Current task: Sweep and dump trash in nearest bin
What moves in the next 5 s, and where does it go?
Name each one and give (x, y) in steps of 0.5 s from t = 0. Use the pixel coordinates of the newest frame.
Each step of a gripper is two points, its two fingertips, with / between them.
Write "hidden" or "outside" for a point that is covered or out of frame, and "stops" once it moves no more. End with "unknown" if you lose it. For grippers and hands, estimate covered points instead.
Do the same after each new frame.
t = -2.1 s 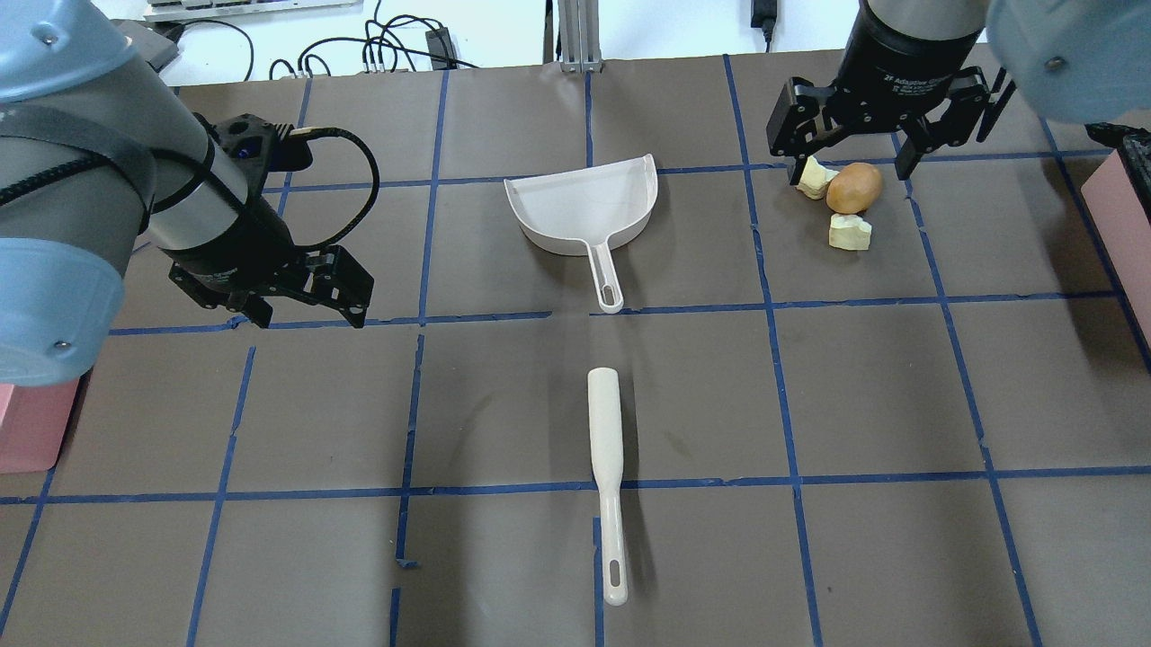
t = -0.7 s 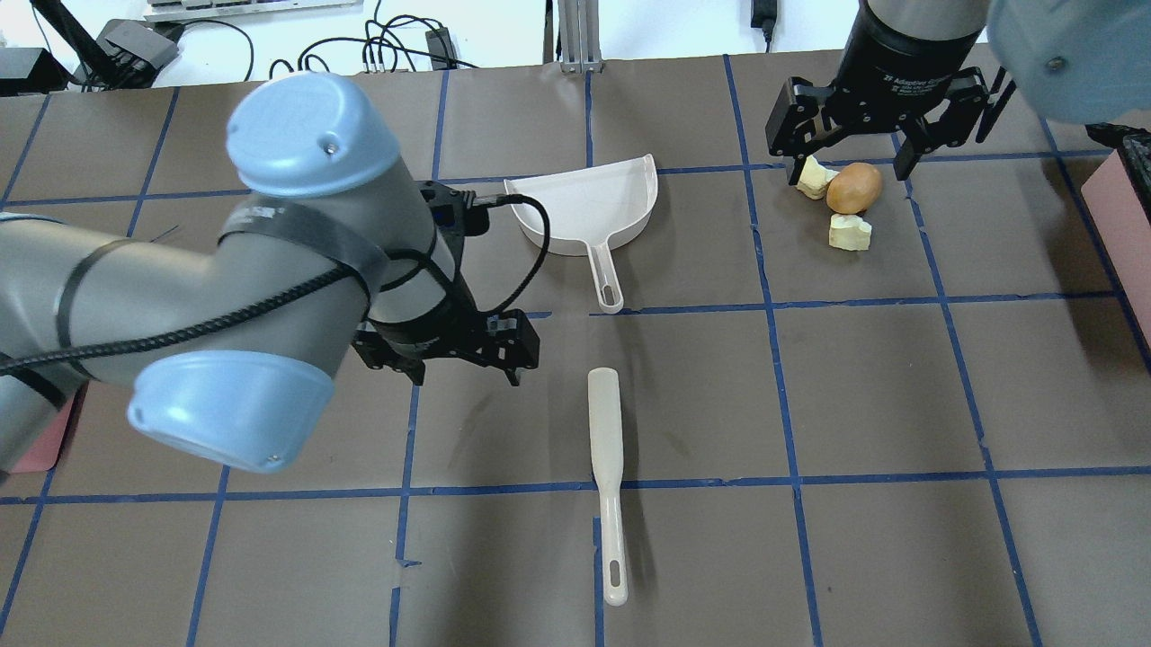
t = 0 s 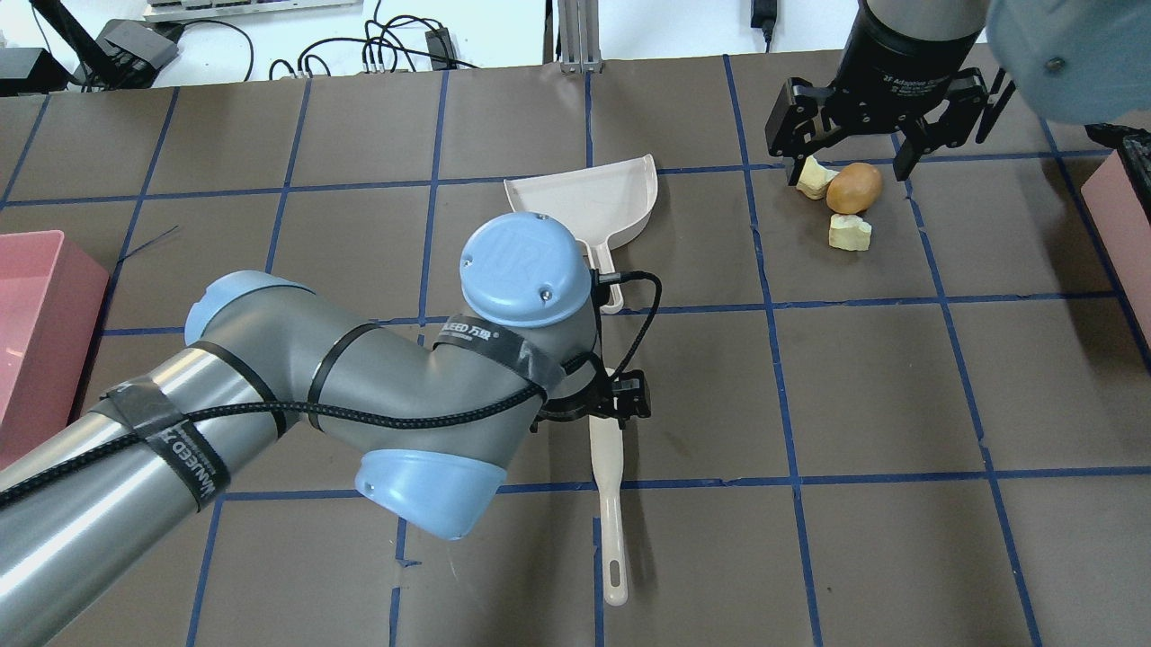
robot's left gripper: (539, 424)/(619, 421) (579, 450)/(656, 449) (575, 479)/(650, 482) (577, 500)/(652, 504) (580, 509)/(655, 515) (575, 524)/(650, 533) (575, 527)/(651, 534) (572, 536)/(649, 541) (576, 542)/(651, 546) (595, 544)/(634, 546) (609, 539)/(625, 540)

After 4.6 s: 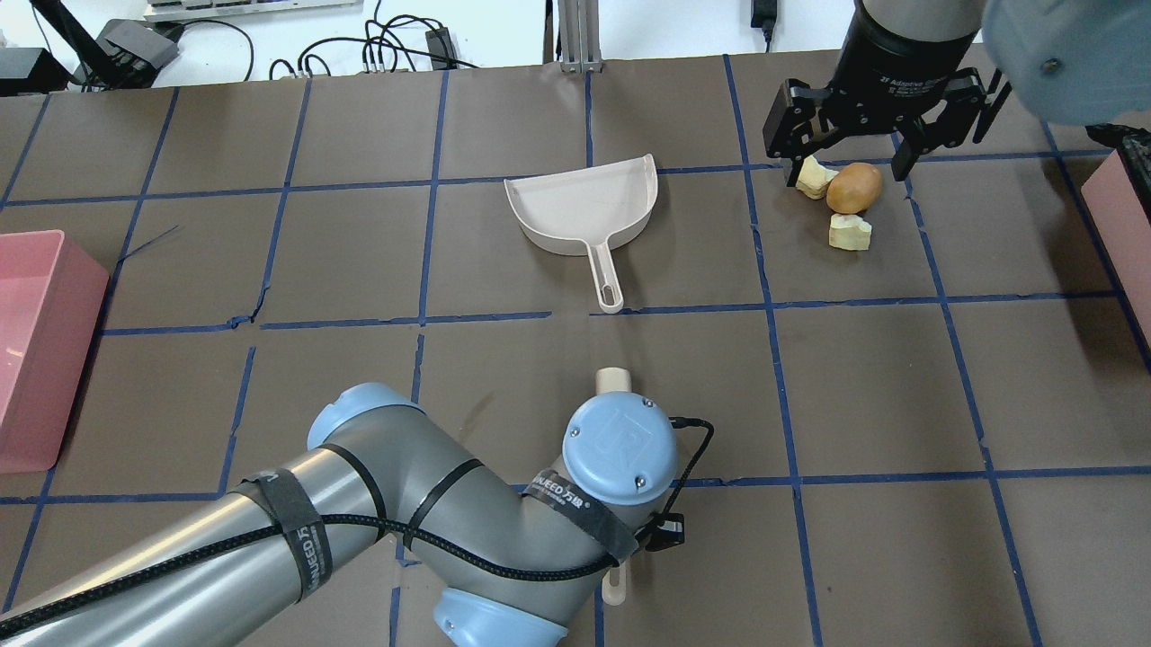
white hand brush: (613, 482) (607, 481) (600, 480) (568, 457) (481, 359) (428, 327) (403, 321) (389, 315) (382, 303) stops
robot's left gripper: (602, 544)/(627, 546) (609, 537)/(626, 538) (596, 543)/(614, 544) (562, 535)/(581, 535) (474, 427)/(492, 427) (406, 389)/(424, 389) (393, 388)/(411, 388) (375, 387)/(393, 388) (348, 368)/(366, 373) stops
robot's right gripper: (790, 181)/(889, 176) (790, 180)/(889, 176) (761, 176)/(853, 172) (668, 191)/(743, 189) (591, 235)/(657, 228) (568, 264)/(630, 254) (576, 280)/(638, 271) (579, 282)/(636, 273) (580, 283)/(631, 275) (591, 284)/(616, 280) (599, 268)/(621, 265)

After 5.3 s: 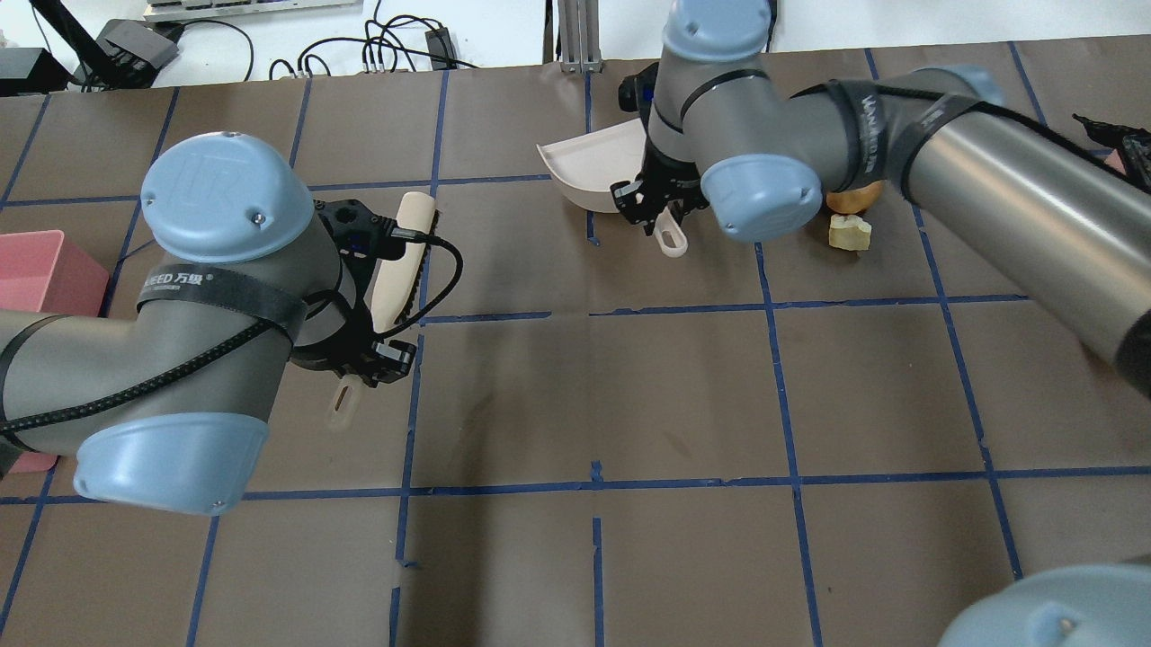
white hand brush: (383, 306) (402, 306) (415, 306) (491, 265) (603, 211) (669, 181) (738, 188) (784, 223) (792, 223) stops
white dustpan: (617, 173) (737, 132) (882, 119) (973, 134) (1021, 189) (997, 189) (986, 187) (978, 198) (973, 200) (968, 202) (964, 204)
robot's left gripper: (354, 373)/(371, 377) (366, 373)/(382, 379) (387, 376)/(404, 379) (474, 327)/(491, 329) (591, 276)/(607, 277) (652, 241)/(667, 241) (720, 246)/(734, 246) (776, 274)/(790, 275) (789, 286)/(803, 287) (792, 283)/(806, 283) (800, 266)/(815, 266)
robot's right gripper: (648, 231)/(670, 226) (797, 177)/(817, 167) (986, 149)/(998, 134) (1117, 137)/(1118, 119) outside (1122, 168)/(1112, 151) (1106, 171)/(1098, 154) (1095, 180)/(1086, 164) (1085, 184)/(1075, 168) (1077, 184)/(1067, 168) (1075, 184)/(1066, 168)

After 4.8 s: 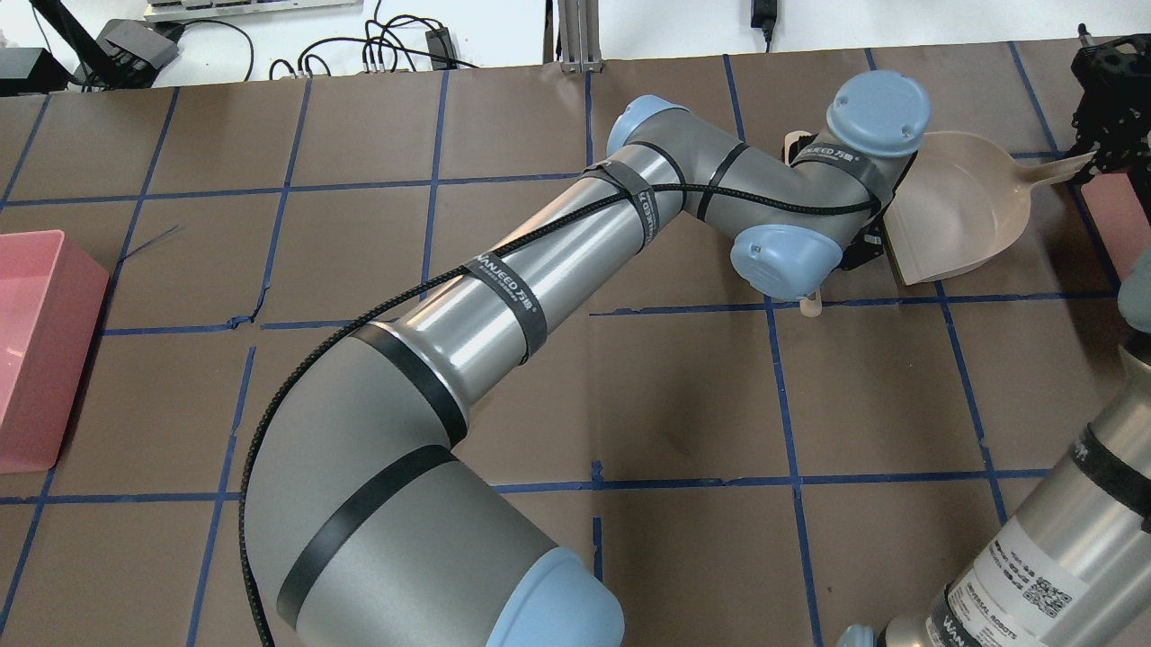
white hand brush: (804, 223) (794, 213) (790, 213) (786, 213) (783, 214) (793, 221) (834, 234) (877, 246) (916, 252) (863, 213) (809, 191)
round brown bread roll: hidden hidden hidden hidden (855, 187) (860, 185) (870, 184) (880, 184) (888, 183) hidden (894, 185)
robot's left gripper: (797, 274)/(812, 275) (790, 264)/(805, 264) (775, 259)/(790, 260) (766, 260)/(780, 261) (766, 266)/(780, 267) (778, 276)/(792, 278) (811, 301)/(826, 302) (855, 304)/(871, 306) (902, 310)/(919, 313) (851, 265)/(868, 267) (786, 233)/(801, 233)

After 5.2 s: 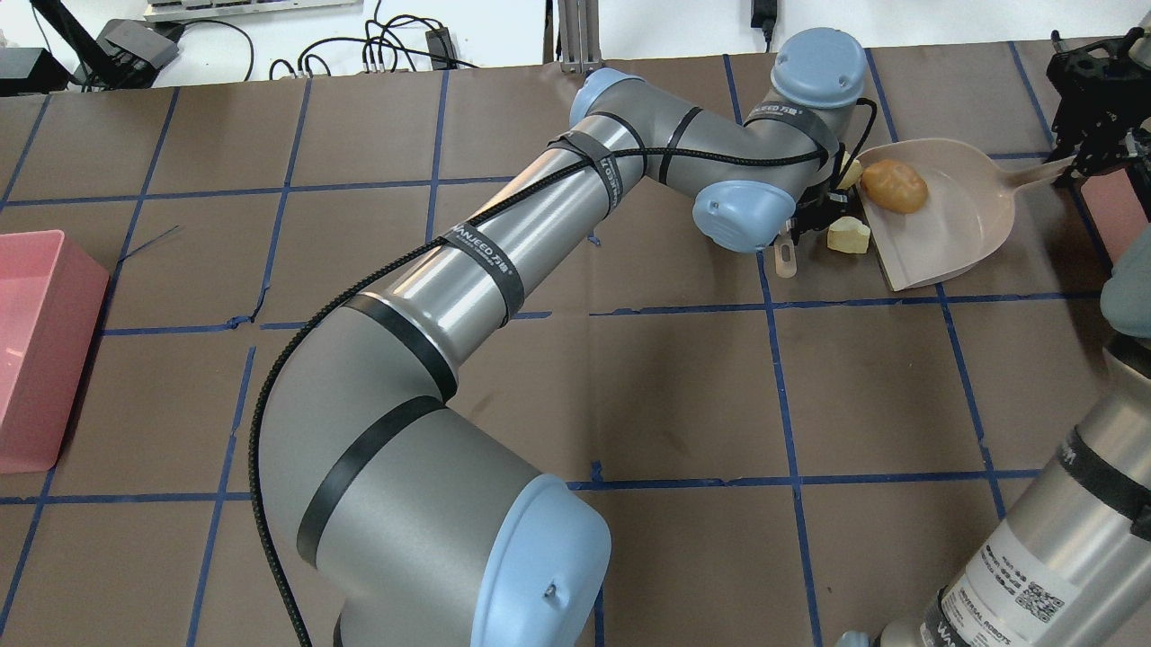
white hand brush: (791, 185) (806, 208) (821, 231) (845, 250) (873, 247) (902, 242) (901, 236) (796, 202) (698, 245) (635, 346) (604, 412)
white dustpan: (944, 208) (939, 208) (934, 208) (932, 208) (929, 207) (926, 206) (922, 197) (948, 177) (1013, 111) hidden hidden
round brown bread roll: (894, 185) hidden hidden hidden hidden hidden hidden (947, 163) (1032, 118) hidden hidden
yellow bread chunk with crust: (845, 171) hidden hidden hidden hidden hidden (851, 156) (887, 136) (973, 57) hidden hidden
pale yellow bread cube: (847, 235) hidden hidden hidden hidden hidden hidden (896, 206) (965, 134) hidden hidden
robot's left gripper: (775, 237)/(789, 237) (783, 251)/(797, 249) (809, 276)/(824, 274) (842, 303)/(857, 302) (873, 301)/(889, 300) (905, 295)/(922, 295) (893, 297)/(911, 298) (775, 267)/(792, 267) (684, 310)/(700, 309) (621, 417)/(638, 414) (598, 490)/(615, 487)
robot's right gripper: (1058, 187)/(1049, 172) (1046, 185)/(1036, 169) (1044, 185)/(1034, 170) (1043, 185)/(1033, 170) (1033, 184)/(1024, 169) (1014, 188)/(1004, 172) (1013, 185)/(1005, 170) (1050, 190)/(1043, 173) (1118, 162)/(1114, 144) outside outside

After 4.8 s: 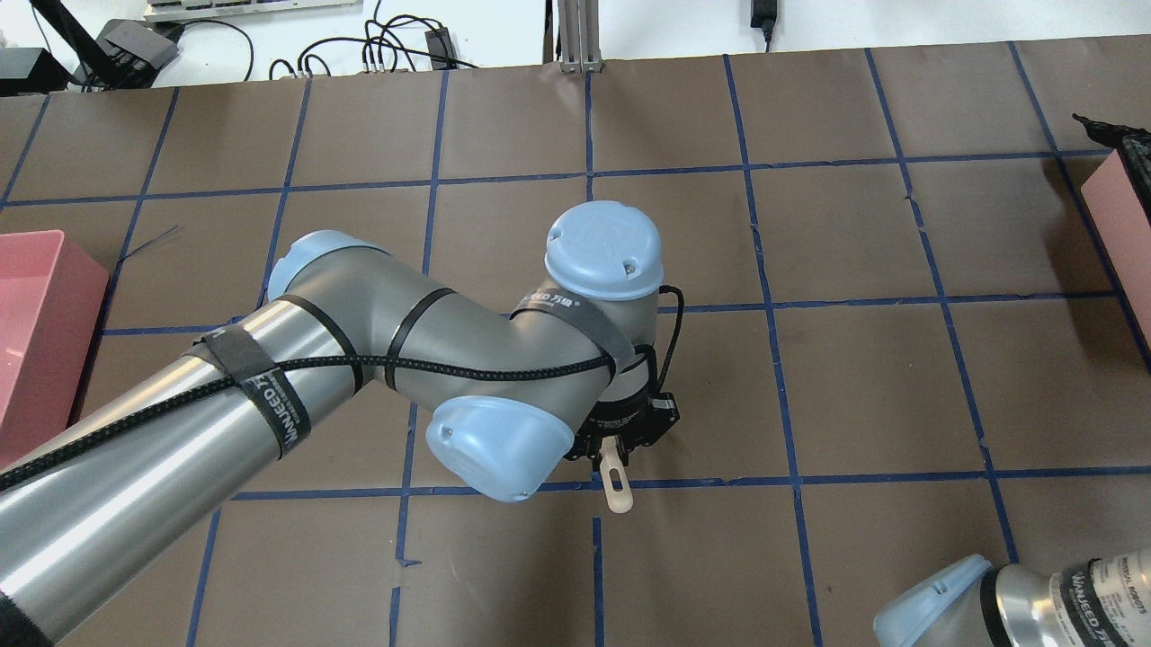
white hand brush: (606, 401) (603, 424) (599, 448) (596, 471) stops
robot's left gripper: (601, 463)/(618, 459) (604, 502)/(621, 501) (599, 523)/(617, 523) (584, 529)/(601, 529) (582, 535)/(599, 535) (585, 533)/(601, 534) (587, 531)/(603, 531) (594, 520)/(611, 520) (593, 522)/(609, 522) stops

